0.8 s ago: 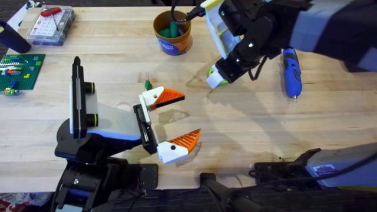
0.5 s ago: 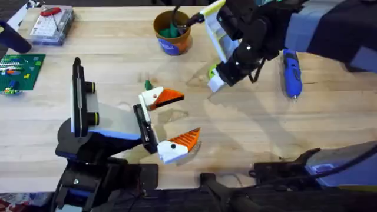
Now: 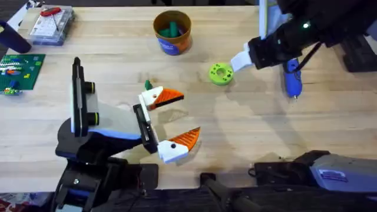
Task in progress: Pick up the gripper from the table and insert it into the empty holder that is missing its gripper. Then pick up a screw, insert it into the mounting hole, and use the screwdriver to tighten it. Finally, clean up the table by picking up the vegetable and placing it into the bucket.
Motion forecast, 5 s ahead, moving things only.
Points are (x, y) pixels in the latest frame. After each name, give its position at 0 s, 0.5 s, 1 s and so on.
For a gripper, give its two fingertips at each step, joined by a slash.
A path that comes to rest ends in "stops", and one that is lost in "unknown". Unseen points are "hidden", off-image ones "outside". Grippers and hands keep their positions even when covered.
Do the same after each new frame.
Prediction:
robot's right gripper: (240, 68)/(259, 63) (235, 68)/(254, 65) (227, 75)/(243, 72) (222, 75)/(238, 71) (222, 78)/(237, 74) (222, 80)/(237, 77) (223, 77)/(238, 73) (225, 77)/(234, 75) stops

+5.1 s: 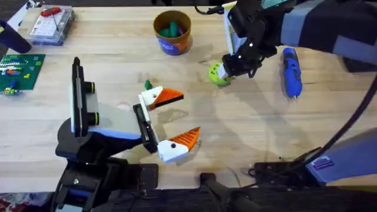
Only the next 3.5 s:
robot's right gripper: (227, 77)/(234, 75) (228, 77)/(233, 76) (231, 76)/(231, 76) (230, 76)/(230, 76) (241, 61)/(241, 61) (247, 57)/(247, 57) (218, 61)/(218, 61) (192, 55)/(192, 55)

